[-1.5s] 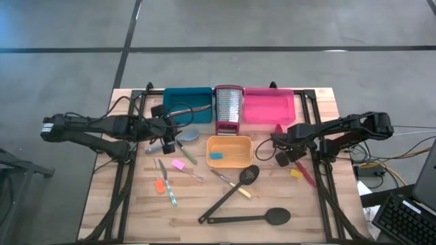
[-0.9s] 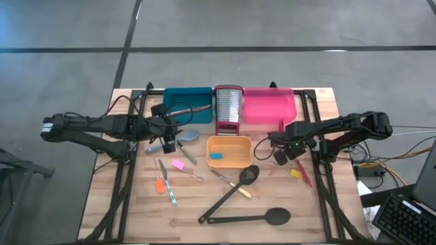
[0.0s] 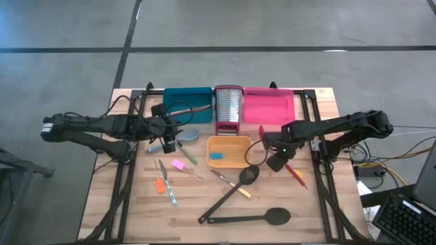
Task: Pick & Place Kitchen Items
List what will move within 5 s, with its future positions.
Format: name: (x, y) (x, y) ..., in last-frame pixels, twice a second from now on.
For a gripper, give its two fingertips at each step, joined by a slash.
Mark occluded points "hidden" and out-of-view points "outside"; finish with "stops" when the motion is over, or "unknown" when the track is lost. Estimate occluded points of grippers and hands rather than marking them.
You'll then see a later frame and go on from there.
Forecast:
red serving spoon: (281, 157) (279, 135) (278, 114) (278, 99) (281, 105) (278, 108) (274, 111) stops
robot's right gripper: (281, 163)/(282, 162) (272, 134)/(273, 133) (279, 103)/(280, 101) (285, 104)/(286, 103) (285, 111)/(286, 109) (282, 111)/(283, 110) (278, 115)/(278, 114) (278, 116)/(278, 113) (276, 118)/(278, 112) (274, 115)/(278, 109) (269, 120)/(270, 118)

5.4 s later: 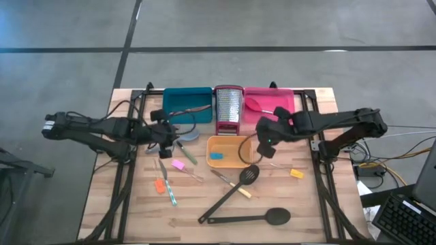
green-handled knife: (185, 151) (185, 151) (185, 151) (185, 151) (185, 151) (185, 151) (187, 145) (190, 140) (183, 128) (177, 116) (173, 106)
robot's left gripper: (178, 130)/(179, 136) (177, 146)/(176, 152) (181, 150)/(180, 156) (185, 148)/(183, 154) (186, 149)/(183, 154) (185, 148)/(183, 153) (183, 147)/(182, 149) (190, 137)/(189, 139) (187, 116)/(187, 119) (177, 109)/(178, 111) (174, 99)/(175, 102)
robot's right gripper: (263, 131)/(263, 131) (263, 139)/(263, 138) (263, 139)/(263, 138) (263, 139)/(263, 138) (263, 139)/(263, 138) (263, 139)/(263, 138) (263, 139)/(263, 138) (263, 138)/(263, 138) (261, 115)/(261, 115) (257, 105)/(257, 105) (264, 82)/(264, 81)

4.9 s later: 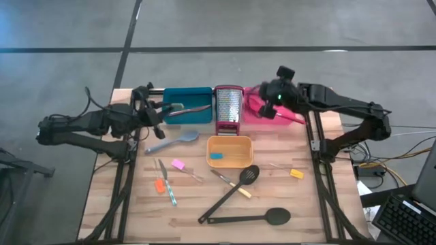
green-handled knife: (172, 106) (176, 108) (172, 130) (167, 144) (172, 141) (179, 139) (182, 139) (185, 140) (188, 141) (190, 139) (210, 136)
robot's left gripper: (173, 102)/(174, 104) (183, 104)/(183, 107) (178, 126)/(178, 129) (166, 147)/(166, 149) (173, 140)/(173, 143) (180, 137)/(180, 140) (184, 138)/(184, 141) (187, 140)/(186, 143) (188, 140)/(188, 143) (188, 138)/(188, 145) (190, 136)/(189, 148)
robot's right gripper: (263, 87)/(264, 87) (257, 88)/(257, 87) (235, 125)/(235, 124) (232, 158)/(232, 157) (217, 144)/(217, 143) (202, 145)/(203, 136) (196, 145)/(198, 131) (192, 146)/(193, 134) (191, 142)/(191, 137) (192, 141)/(192, 138) (219, 136)/(219, 133)

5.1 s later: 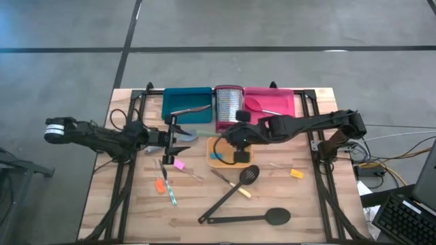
green-handled knife: (215, 135) (229, 143) (232, 146) (232, 146) (232, 145) (231, 145) (224, 135) (211, 118) (199, 101) (193, 95) (191, 98)
robot's left gripper: (192, 135)/(191, 146) (209, 136)/(207, 147) (221, 137)/(219, 147) (225, 138)/(223, 148) (226, 138)/(224, 147) (225, 140)/(224, 144) (223, 140)/(222, 144) (210, 122)/(210, 126) (183, 102)/(184, 105) (178, 98)/(179, 101) (177, 101)/(178, 104)
robot's right gripper: (229, 139)/(229, 136) (251, 151)/(251, 148) (254, 152)/(254, 149) (254, 152)/(254, 149) (253, 152)/(254, 149) (253, 152)/(254, 149) (245, 155)/(247, 147) (238, 149)/(240, 135) (250, 143)/(252, 132) (252, 141)/(253, 131) (252, 140)/(253, 132)

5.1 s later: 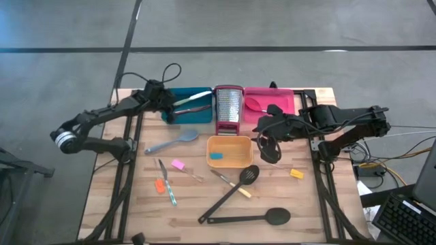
green-handled knife: (190, 99) (186, 107) (191, 107) (191, 105) stops
robot's left gripper: (177, 103)/(178, 105) (178, 109)/(179, 111) (177, 109)/(180, 113) (176, 103)/(180, 111) (179, 96)/(184, 104) (185, 110)/(187, 120) (180, 138)/(180, 149) (177, 148)/(178, 158) (176, 154)/(177, 164) (177, 157)/(179, 168) (177, 160)/(179, 170)

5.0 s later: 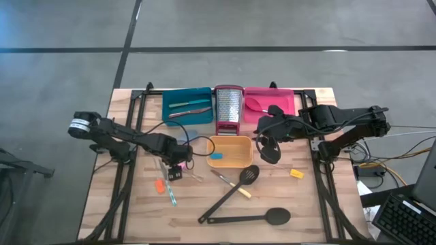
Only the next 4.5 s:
pink spatula with clear handle: (186, 170) (186, 170) (189, 168) (189, 165) (190, 161) (190, 157) (191, 149) (213, 149) (231, 147) (231, 144)
robot's left gripper: (177, 160)/(179, 170) (176, 160)/(178, 170) (177, 159)/(178, 168) (176, 158)/(177, 166) (176, 161)/(176, 161) (172, 156)/(172, 156) (179, 147)/(179, 147) (203, 149)/(203, 149) (225, 147)/(225, 147) (220, 148)/(220, 149)

